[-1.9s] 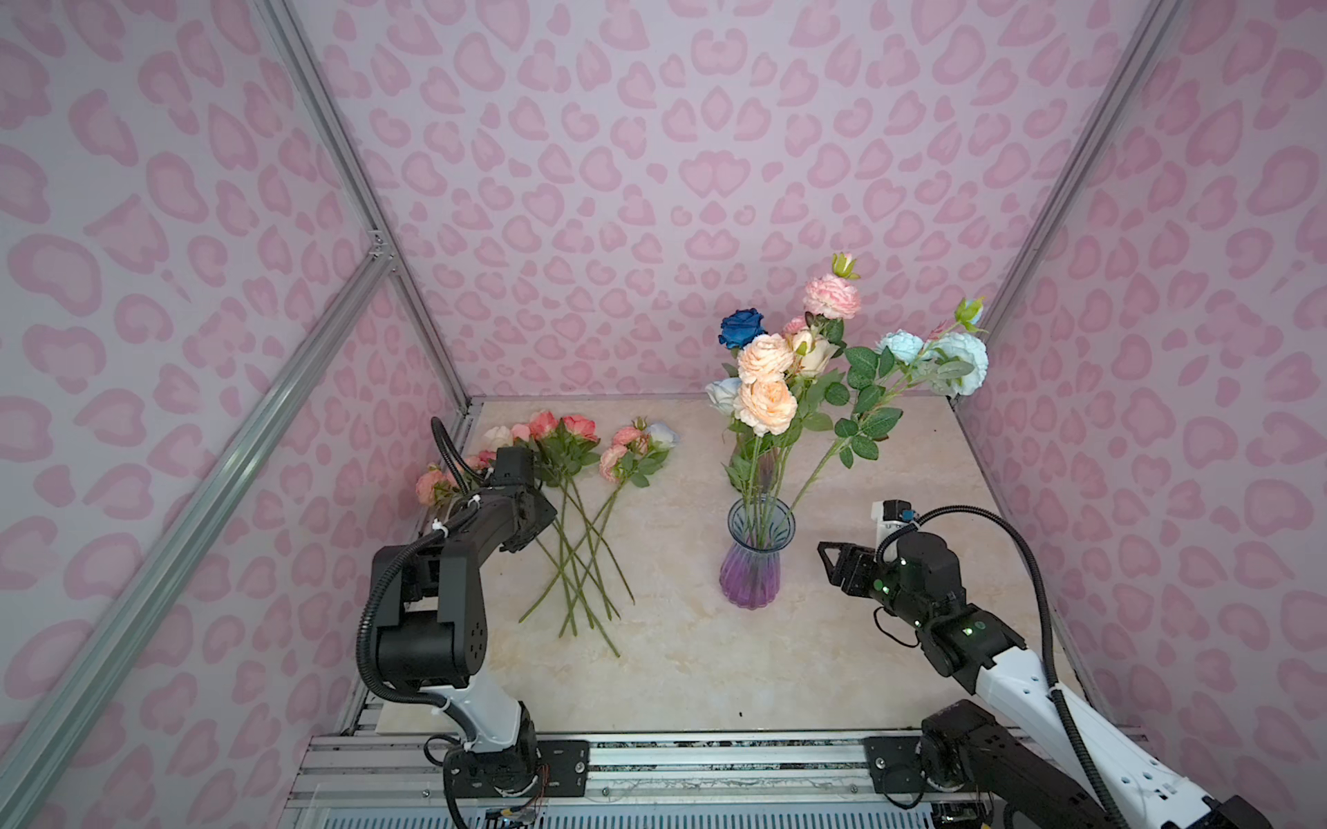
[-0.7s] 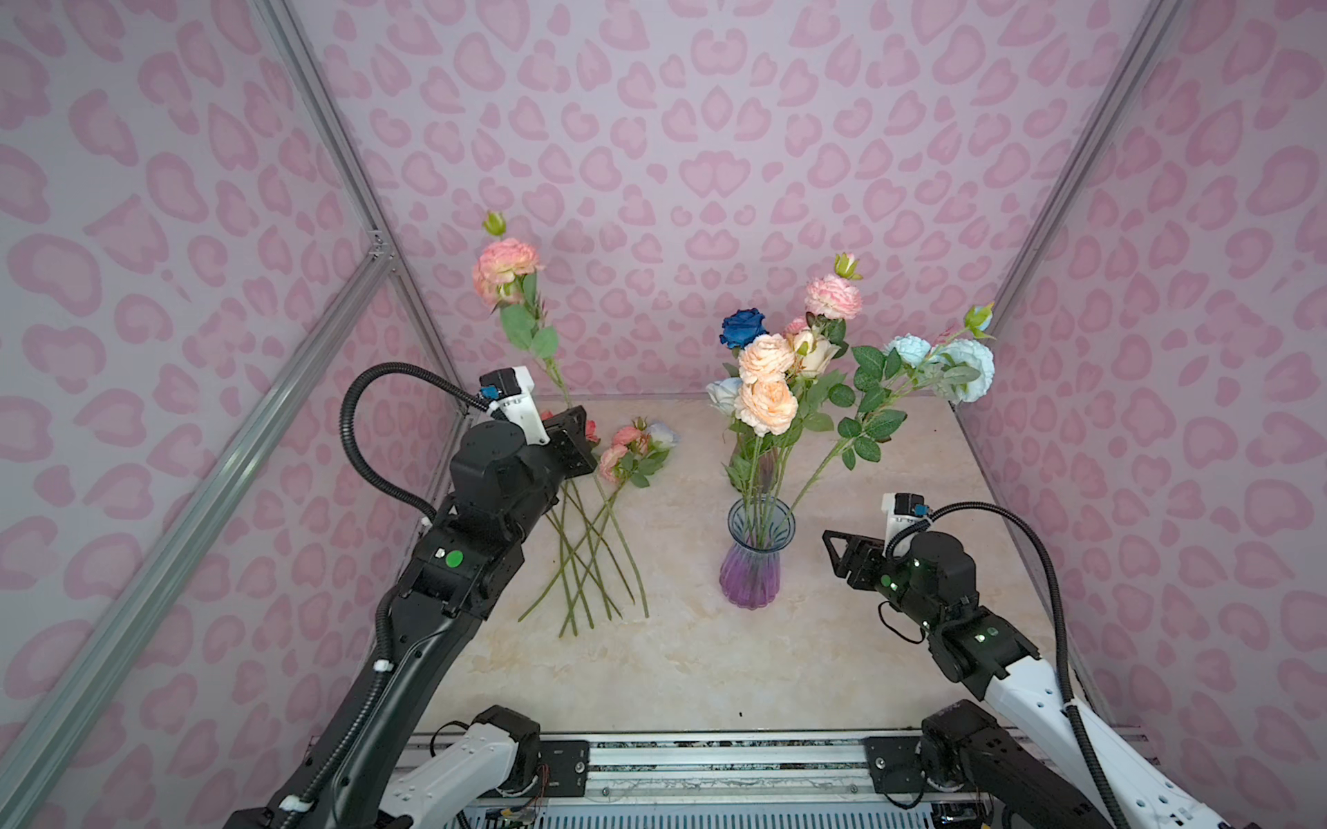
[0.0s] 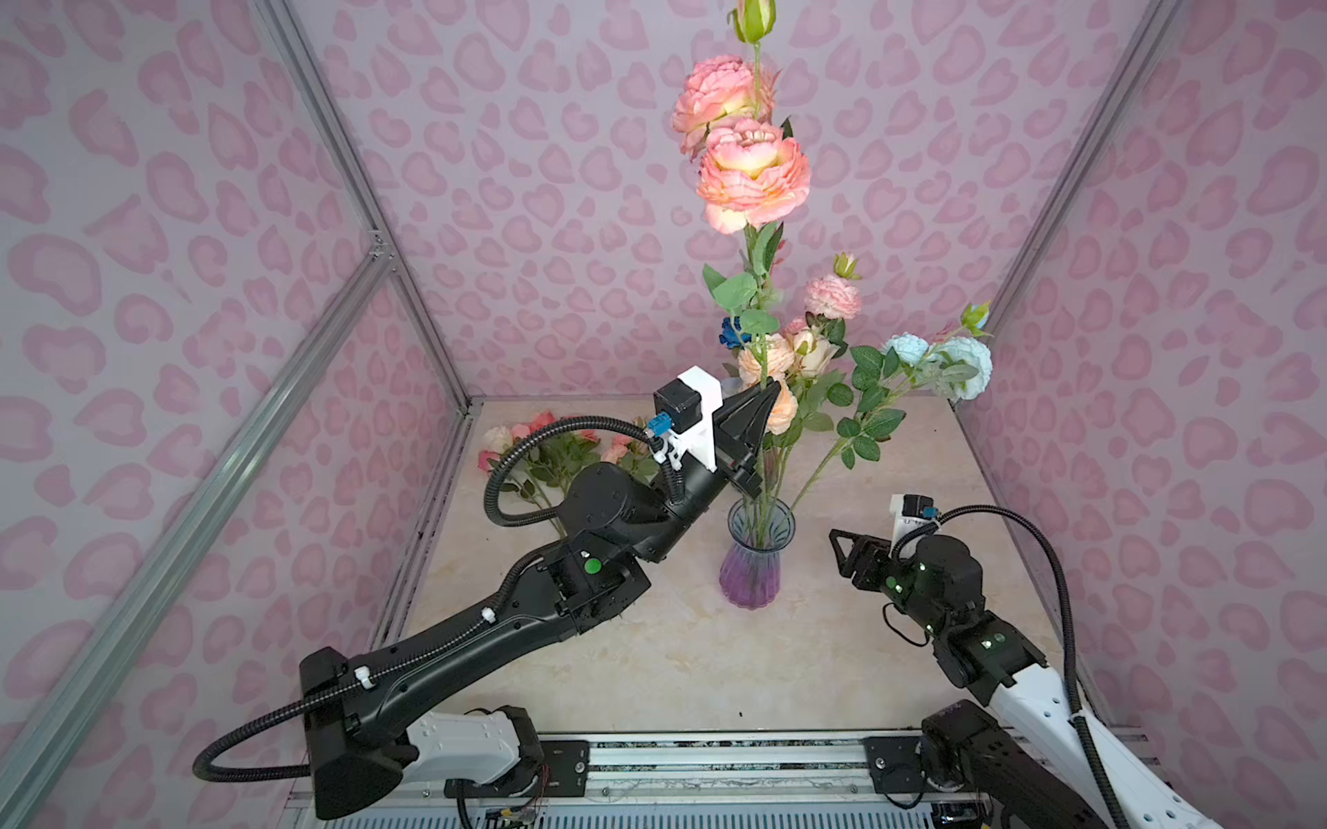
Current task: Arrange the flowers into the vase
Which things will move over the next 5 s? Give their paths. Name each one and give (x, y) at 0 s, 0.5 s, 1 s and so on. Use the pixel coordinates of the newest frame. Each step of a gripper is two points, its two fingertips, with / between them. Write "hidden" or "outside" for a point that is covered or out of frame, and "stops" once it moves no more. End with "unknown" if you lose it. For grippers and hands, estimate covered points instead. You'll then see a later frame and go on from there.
large peach-pink peony stem: (751, 228) (802, 320) (845, 395) (851, 398) (853, 398) (878, 391) (916, 382) (940, 380) stops
purple-blue glass vase: (755, 553) (755, 553) (755, 553) (755, 553) (755, 553) (775, 545) (802, 530) (815, 520) stops
robot's left gripper: (776, 383)/(779, 385) (797, 431)/(800, 433) (760, 445)/(793, 468) (653, 523)/(684, 528) (705, 611)/(706, 611) (737, 590)/(738, 590) (771, 562)/(772, 562) (751, 534)/(761, 539) (717, 401)/(747, 401) (726, 411)/(753, 408) (732, 417)/(753, 412)
robot's right gripper: (831, 533)/(861, 539) (834, 534)/(863, 540) (823, 543)/(855, 548) (830, 546)/(863, 552) (843, 549)/(876, 558) (850, 549)/(884, 559) (857, 546)/(891, 556) (860, 539)/(894, 549) (860, 537)/(894, 548) (866, 535)/(901, 546) (871, 534)/(905, 546)

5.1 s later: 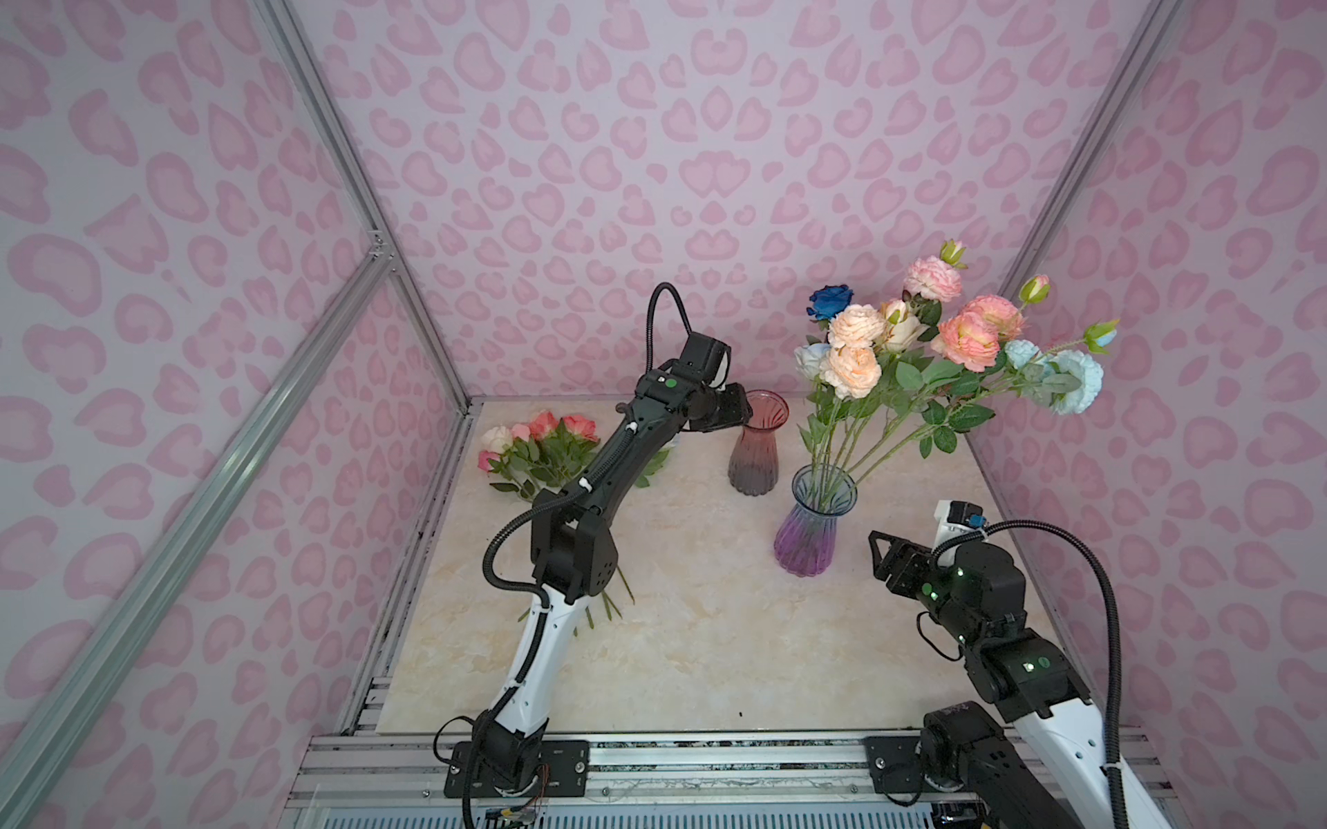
red-grey glass vase: (757, 441) (751, 444) (734, 437) (724, 462) (713, 499) (705, 528) stops
small coral flower spray: (610, 489) (610, 489) (610, 489) (610, 489) (610, 489) (610, 489) (610, 489) (610, 489) (610, 489) (615, 487) (622, 450)
robot's left gripper: (732, 417)/(752, 413) (728, 423)/(742, 420) (721, 433)/(725, 433) (698, 467)/(703, 466) (674, 523)/(680, 523) (682, 505)/(704, 503) (593, 482)/(619, 479) (592, 518)/(609, 516) (606, 513)/(616, 512) (614, 516)/(615, 516) (627, 476)/(628, 476)
robot's right gripper: (872, 535)/(906, 546) (873, 538)/(907, 549) (873, 538)/(908, 550) (870, 535)/(904, 547) (870, 528)/(902, 539) (877, 534)/(910, 545) (871, 531)/(902, 540) (844, 527)/(876, 533) stops

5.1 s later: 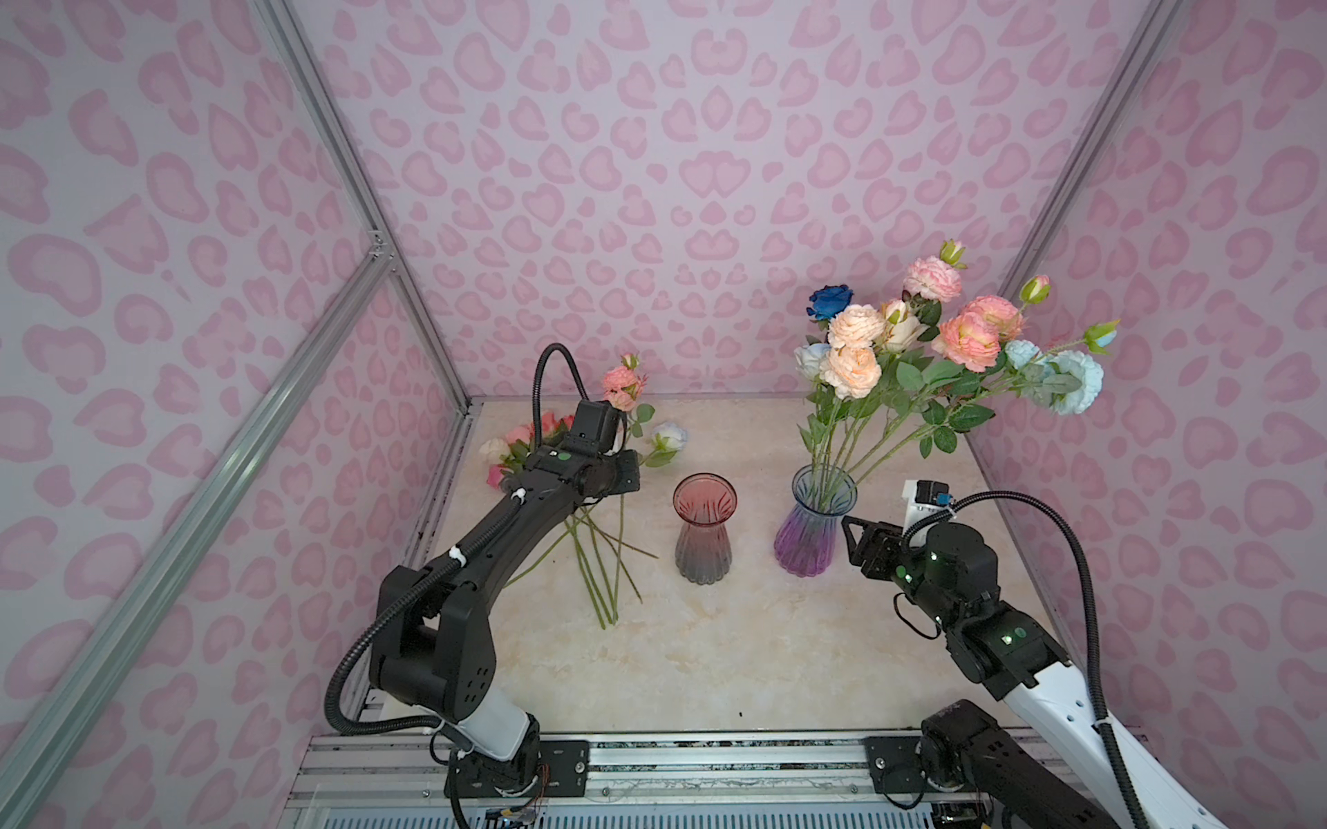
small coral flower spray: (624, 441) (620, 385) (628, 257) (670, 309) (690, 376) (694, 408) stops
pale blue rose: (622, 483) (622, 491) (622, 491) (622, 491) (622, 491) (622, 491) (622, 491) (621, 490) (615, 488) (603, 485) (592, 459)
hot pink rose: (547, 508) (531, 541) stops
robot's left gripper: (625, 474)/(626, 474) (625, 434)/(627, 434) (656, 350)/(658, 350) (698, 387)/(700, 387) (701, 410)/(707, 412) (680, 440)/(696, 444) (556, 498)/(590, 487) (588, 501)/(615, 500) (592, 493)/(607, 493) (597, 490)/(599, 489) (591, 470)/(593, 469)

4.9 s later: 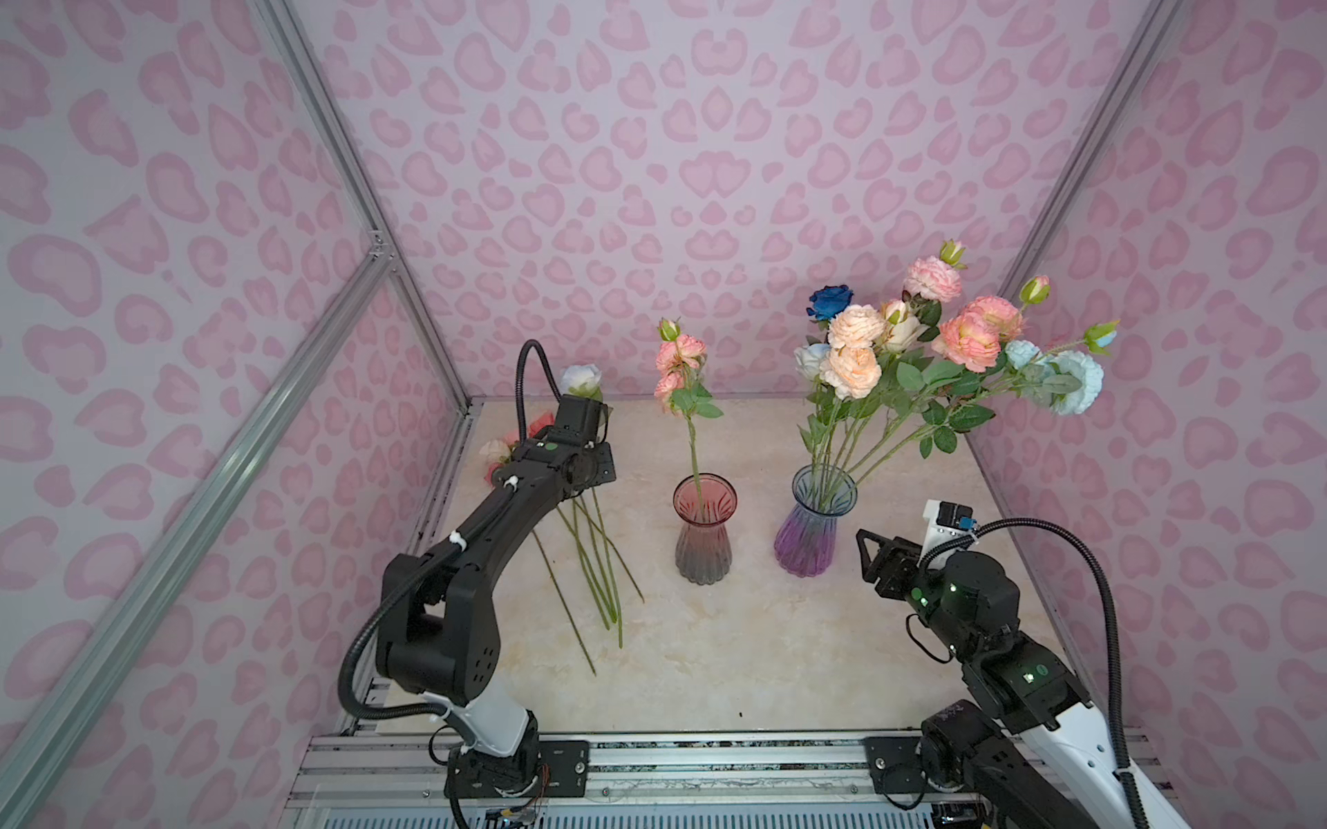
pale blue rose: (593, 462) (589, 446) (572, 456) (543, 410) (618, 323) (677, 348) (725, 377) (745, 399) stops
robot's left gripper: (591, 469)/(593, 468) (595, 463)/(597, 463) (584, 475)/(586, 475) (582, 441)/(584, 441) (659, 374)/(661, 375) (692, 341)/(695, 342) (720, 417)/(732, 422) (663, 454)/(686, 461) (542, 509)/(559, 498) (520, 514)/(530, 505) (528, 529)/(533, 525)
robot's right gripper: (858, 533)/(892, 540) (845, 554)/(874, 561) (810, 567)/(834, 573) (793, 556)/(819, 560) (803, 542)/(832, 544) (817, 539)/(846, 542) (816, 549)/(845, 553) (815, 550)/(844, 553) (802, 557)/(831, 559) stops

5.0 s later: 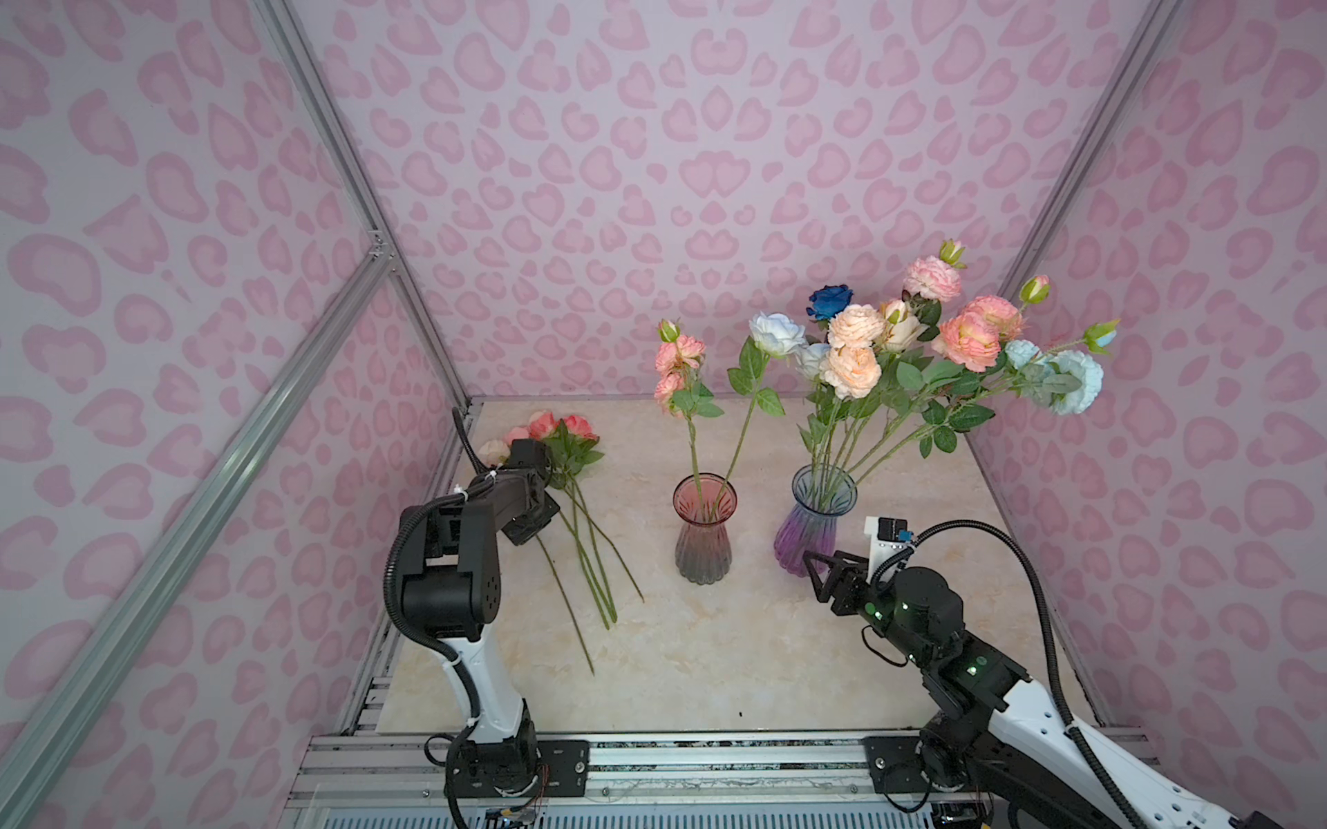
hot pink rose: (531, 541) (533, 537) (552, 458) (571, 380) (595, 318) (620, 302) (652, 354) (649, 426) (624, 459) stops
robot's left gripper: (528, 529)/(533, 525) (522, 523)/(524, 522) (511, 495)/(512, 494) (566, 404)/(567, 404) (618, 348)/(620, 348) (616, 307)/(618, 307) (661, 388)/(663, 389) (660, 449)/(670, 450) (620, 468)/(645, 470) (556, 525)/(586, 520) (526, 550)/(551, 533)
robot's right gripper: (805, 554)/(834, 555) (813, 548)/(842, 548) (791, 551)/(819, 549) (762, 555)/(793, 549) (771, 541)/(804, 535) (775, 542)/(808, 536) (781, 546)/(814, 541) (766, 548)/(798, 544) (761, 548)/(791, 542) (760, 543)/(791, 535) (757, 554)/(787, 545)

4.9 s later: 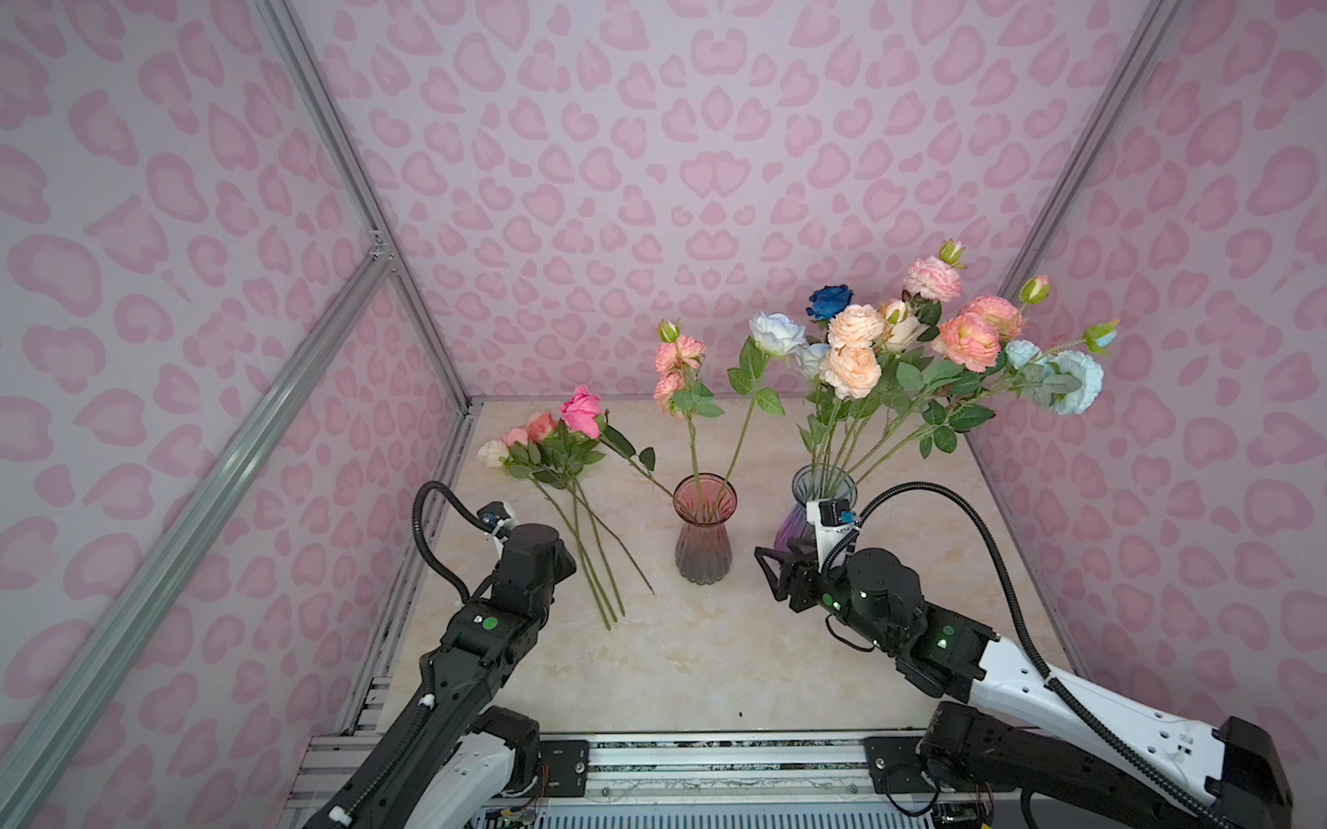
light pink rose: (566, 489) (566, 489) (566, 489) (562, 489) (535, 466) (496, 430) (492, 391) (587, 341) (682, 292) (745, 301) (773, 377)
robot's left gripper: (529, 550)/(555, 534) (549, 510)/(566, 494) (563, 496)/(574, 486) (566, 492)/(567, 491) (556, 469)/(558, 468) (508, 464)/(510, 463) (502, 444)/(504, 444) (565, 423)/(567, 423) (675, 388)/(677, 390) (760, 361)/(762, 363) (754, 429)/(758, 431)
robot's right gripper: (756, 551)/(787, 542) (759, 562)/(789, 554) (760, 563)/(791, 554) (759, 562)/(791, 553) (786, 560)/(819, 553) (826, 581)/(860, 579) (833, 572)/(868, 574) (828, 558)/(863, 559) stops

